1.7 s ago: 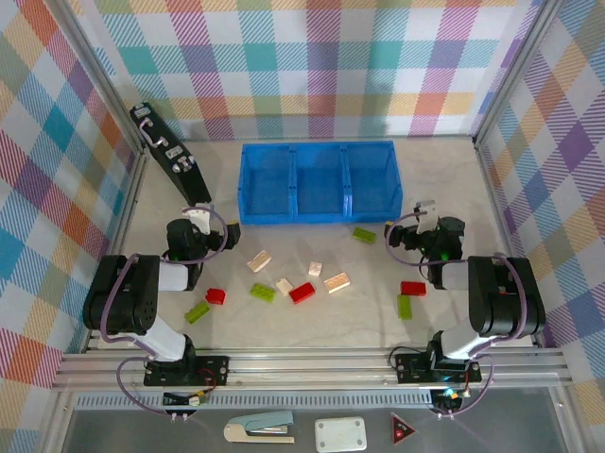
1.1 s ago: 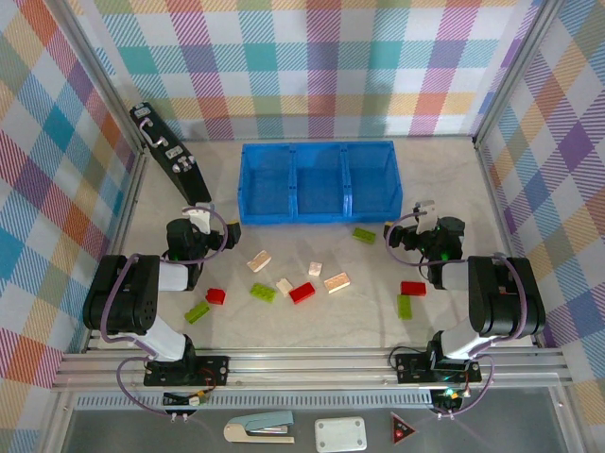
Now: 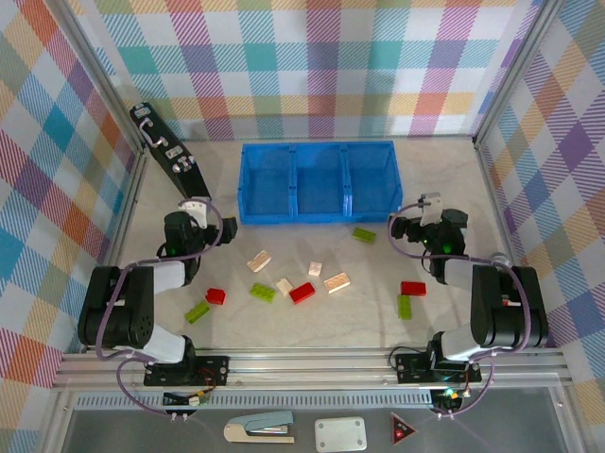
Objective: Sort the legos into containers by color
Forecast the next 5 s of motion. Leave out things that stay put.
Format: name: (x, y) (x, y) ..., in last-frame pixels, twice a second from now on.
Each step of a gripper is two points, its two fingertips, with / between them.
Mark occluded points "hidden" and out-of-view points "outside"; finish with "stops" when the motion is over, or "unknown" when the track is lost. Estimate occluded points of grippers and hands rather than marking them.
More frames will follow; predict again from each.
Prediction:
red lego brick: (413, 288) (413, 288) (413, 288) (413, 288) (413, 288) (413, 288) (413, 288) (413, 288) (406, 288) (400, 288) (400, 288)
robot's left gripper: (200, 216)/(230, 218) (195, 217)/(225, 213) (197, 220)/(225, 210) (193, 224)/(222, 214) (181, 219)/(214, 213) (180, 219)/(213, 213) (181, 220)/(214, 214) stops
robot's right gripper: (394, 215)/(423, 210) (394, 218)/(423, 217) (388, 228)/(418, 232) (398, 250)/(429, 261) (401, 278)/(432, 295) (392, 280)/(423, 296) (392, 283)/(424, 296) (395, 272)/(426, 286) (386, 276)/(417, 289) (386, 283)/(413, 294) (388, 284)/(412, 292)

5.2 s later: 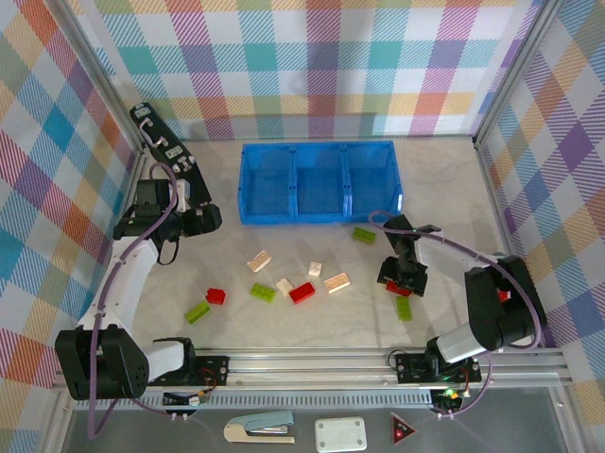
red lego brick: (399, 288) (399, 287) (397, 273) (384, 233) (376, 209) (372, 204) (371, 207) stops
robot's left gripper: (182, 224)/(214, 217) (182, 224)/(214, 217) (178, 222)/(211, 215) (166, 223)/(200, 213) (171, 226)/(205, 216) (174, 237)/(208, 229) stops
robot's right gripper: (387, 284)/(410, 291) (387, 285)/(409, 291) (385, 274)/(408, 279) (374, 234)/(397, 236) (365, 203)/(386, 202) (360, 211)/(380, 210) (358, 212)/(381, 211) (359, 206)/(383, 206) (365, 233)/(390, 233) (377, 275)/(401, 277) (390, 304)/(417, 312)

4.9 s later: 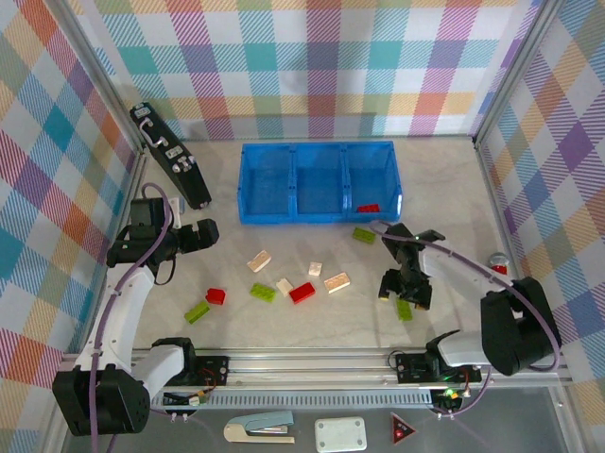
green lego brick: (404, 308) (404, 308) (398, 307) (397, 306) (396, 305) (394, 304) (391, 298) (379, 272) (345, 227) (324, 199) (320, 203)
robot's right gripper: (388, 299)/(415, 305) (385, 306)/(410, 315) (387, 307)/(404, 313) (387, 308)/(403, 313) (388, 306)/(400, 310) (384, 305)/(400, 309) (385, 304)/(397, 306) (373, 276)/(384, 278) (338, 228)/(349, 229) (319, 201)/(329, 201) (315, 209)/(324, 209)

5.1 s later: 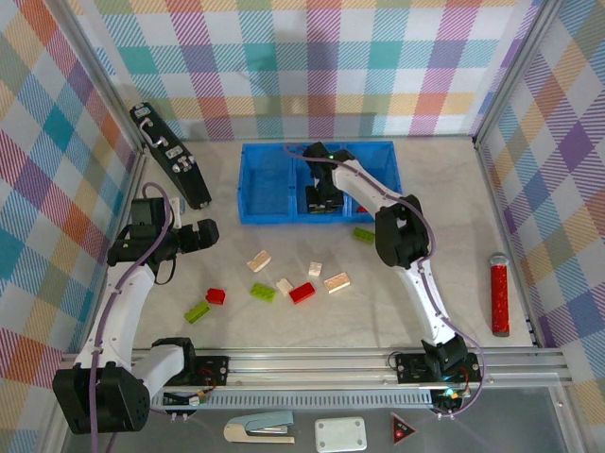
beige lego brick: (259, 261) (259, 261) (259, 261) (259, 261) (259, 261) (259, 262) (260, 262) (260, 262) (263, 264) (265, 255) (268, 234)
robot's left gripper: (178, 239)/(211, 230) (178, 239)/(211, 231) (179, 239)/(211, 231) (193, 241)/(223, 234) (228, 251)/(257, 253) (245, 252)/(271, 260) (249, 252)/(271, 263) (255, 259)/(270, 266) (259, 261)/(269, 266) (260, 258)/(270, 262) (266, 232)/(275, 234)
robot's right gripper: (314, 211)/(324, 211) (312, 211)/(325, 210) (312, 207)/(325, 206) (316, 210)/(329, 209) (334, 228)/(348, 228) (356, 252)/(371, 252) (368, 258)/(383, 259) (373, 264)/(388, 265) (374, 264)/(389, 265) stops

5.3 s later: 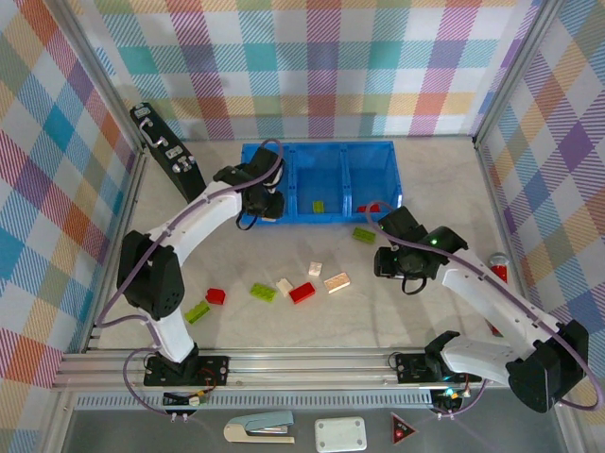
beige lego brick: (269, 211) (266, 196) (267, 192) stops
robot's left gripper: (265, 209)/(275, 210) (263, 191)/(272, 191) (262, 192)/(271, 191) (265, 194)/(274, 193) (264, 195)/(276, 194) (259, 191)/(273, 190) (243, 203)/(258, 203) (225, 225)/(242, 225) (205, 236)/(224, 238) stops
robot's right gripper: (381, 267)/(397, 268) (383, 269)/(399, 270) (387, 272)/(403, 273) (392, 276)/(408, 278) (393, 277)/(410, 278) (387, 269)/(406, 271) (370, 248)/(393, 250) (358, 241)/(381, 243) (351, 232)/(380, 236) (349, 229)/(375, 234) (350, 229)/(372, 234)

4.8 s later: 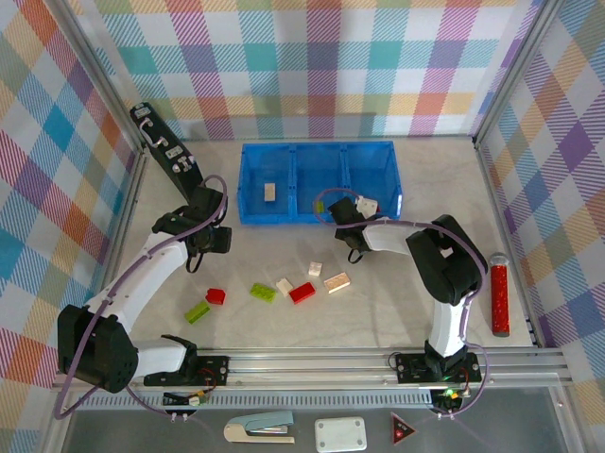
robot's right gripper: (349, 228)/(373, 234) (351, 231)/(371, 236) (350, 237)/(371, 240) (340, 224)/(361, 225) (318, 205)/(339, 205) (308, 198)/(328, 197) (305, 193)/(325, 191) (306, 193)/(325, 192) (305, 194)/(327, 193) (305, 192)/(328, 191) (308, 175)/(332, 173)

